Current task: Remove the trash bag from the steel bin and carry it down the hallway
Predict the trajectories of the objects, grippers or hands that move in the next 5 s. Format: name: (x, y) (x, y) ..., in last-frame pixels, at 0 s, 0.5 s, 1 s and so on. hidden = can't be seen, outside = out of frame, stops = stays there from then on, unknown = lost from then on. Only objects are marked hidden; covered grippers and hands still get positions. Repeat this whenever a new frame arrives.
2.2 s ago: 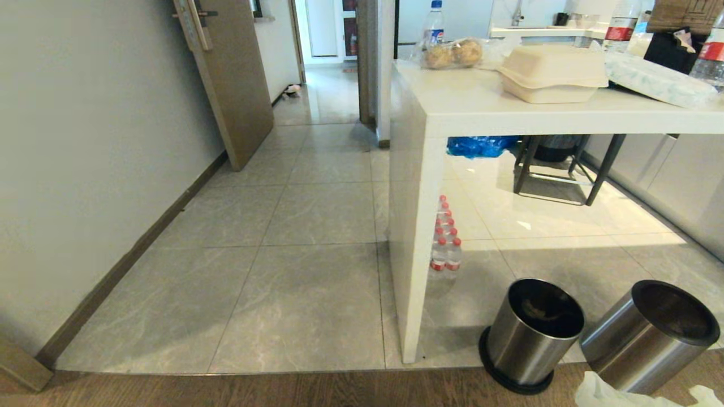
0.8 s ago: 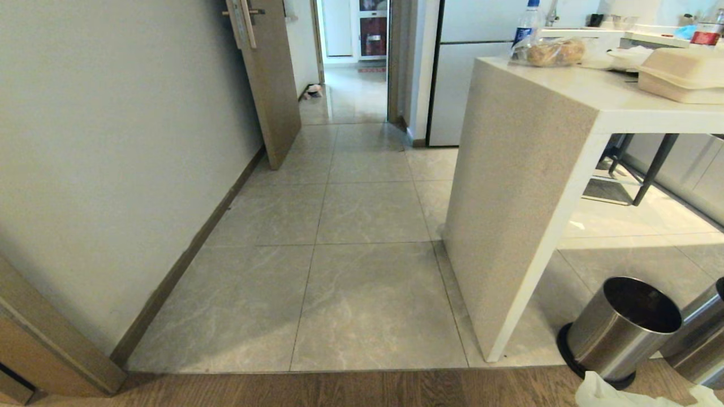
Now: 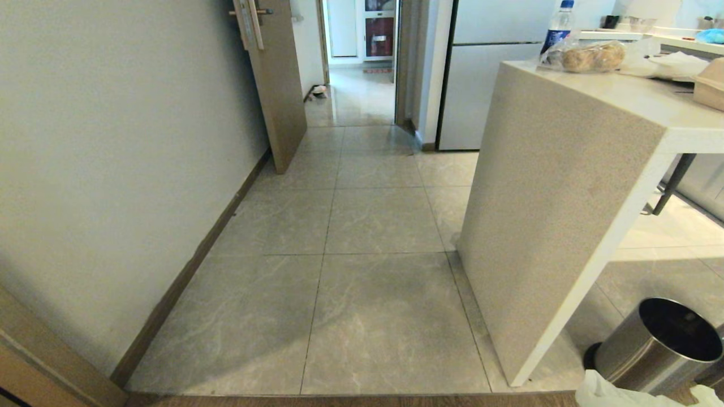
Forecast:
white plastic trash bag: (629, 395) (629, 395) (628, 396) (620, 397) (618, 400) (624, 402) (633, 403) (643, 404) (645, 403) (645, 401) (639, 400)

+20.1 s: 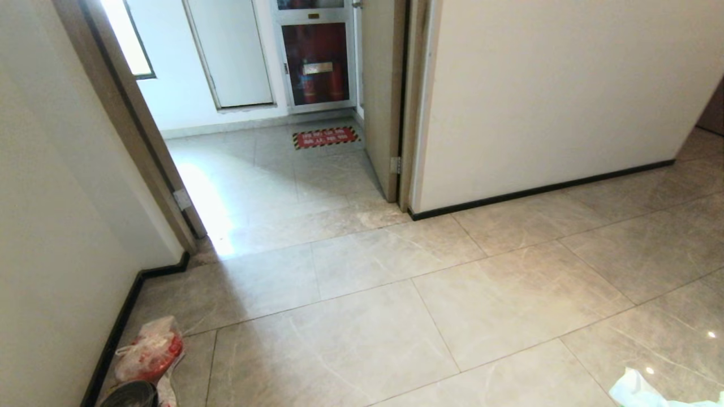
white plastic trash bag: (647, 393) (639, 395) (631, 397) stops

